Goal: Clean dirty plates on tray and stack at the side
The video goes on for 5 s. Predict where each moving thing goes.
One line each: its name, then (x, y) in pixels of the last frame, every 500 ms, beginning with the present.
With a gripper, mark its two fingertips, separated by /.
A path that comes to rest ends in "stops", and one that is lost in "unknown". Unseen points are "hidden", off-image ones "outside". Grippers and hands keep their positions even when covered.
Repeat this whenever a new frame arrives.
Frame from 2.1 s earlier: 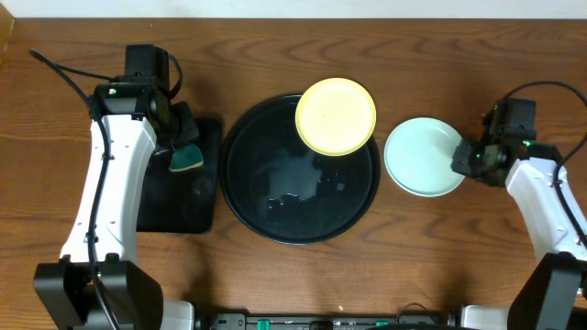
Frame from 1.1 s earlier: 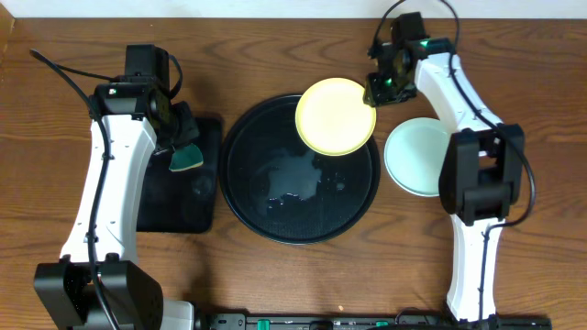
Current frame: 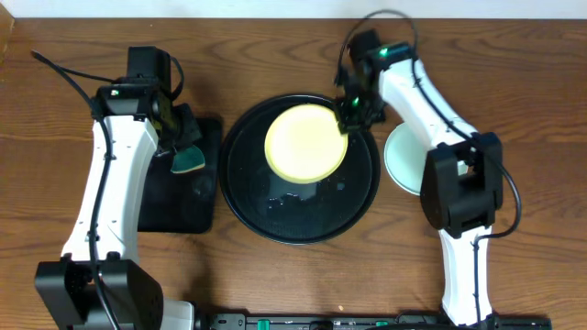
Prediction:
yellow plate: (306, 144) (305, 149) (304, 155) (303, 155) (302, 155) (301, 155) (301, 156) (300, 157) (299, 159) (299, 159) (300, 154)
green and yellow sponge: (186, 153) (230, 155) (274, 158) (284, 164) (291, 162) (294, 161) (292, 159) (285, 157) (284, 162) (269, 152) (221, 149)
left gripper: (175, 152)/(193, 146) (221, 155)/(238, 152) (266, 158)/(283, 158) (276, 162)/(293, 162) (282, 160)/(300, 161) (285, 160)/(302, 160) (283, 157)/(300, 158) (277, 156)/(294, 158) (276, 160)/(294, 163) (260, 150)/(278, 152) (212, 145)/(229, 144)
right gripper: (339, 128)/(343, 123) (338, 137)/(341, 132) (336, 146)/(339, 140) (336, 146)/(339, 140) (335, 146)/(339, 140) (335, 146)/(338, 141) (335, 147)/(338, 141) (334, 147)/(337, 142) stops

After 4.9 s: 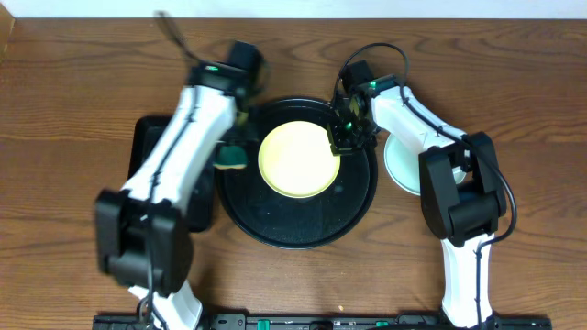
yellow plate: (299, 159) (305, 132) (301, 116) (298, 123) (296, 130) (320, 137) (420, 121) (427, 150) (424, 156) stops
green and yellow sponge: (232, 149) (176, 149) (174, 148) (175, 148) (175, 148) (175, 149) (175, 150) (175, 150) (174, 155) (179, 171) (182, 174)
left gripper: (224, 145)/(241, 145) (165, 145)/(182, 139) (163, 144)/(181, 138) (164, 144)/(181, 138) (164, 144)/(182, 138) (164, 144)/(182, 139) (165, 146)/(182, 140) (165, 146)/(182, 140) (165, 150)/(182, 146) (163, 157)/(184, 154) (150, 140)/(181, 136)
right gripper: (331, 148)/(335, 143) (325, 141)/(333, 138) (292, 90)/(299, 94) (291, 91)/(298, 96) (298, 100)/(305, 104) (355, 132)/(359, 127) (457, 129)/(461, 123) (456, 156)/(460, 149) (440, 152)/(449, 137) (444, 132)/(452, 113) (452, 131)/(454, 108)

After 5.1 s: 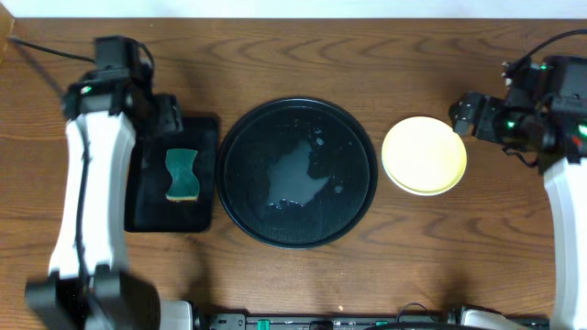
left gripper: (147, 136)/(180, 131) (136, 136)/(170, 128) (135, 136)/(169, 129) (134, 137)/(169, 129) (134, 137)/(169, 129) (134, 137)/(169, 129) (134, 137)/(169, 129) (134, 137)/(169, 129) (115, 129)/(164, 119) (123, 146)/(175, 138) (138, 172)/(189, 168)
right gripper: (454, 131)/(455, 107) (472, 147)/(472, 110) (479, 170)/(481, 123) (463, 183)/(484, 145) (427, 187)/(485, 180) stops

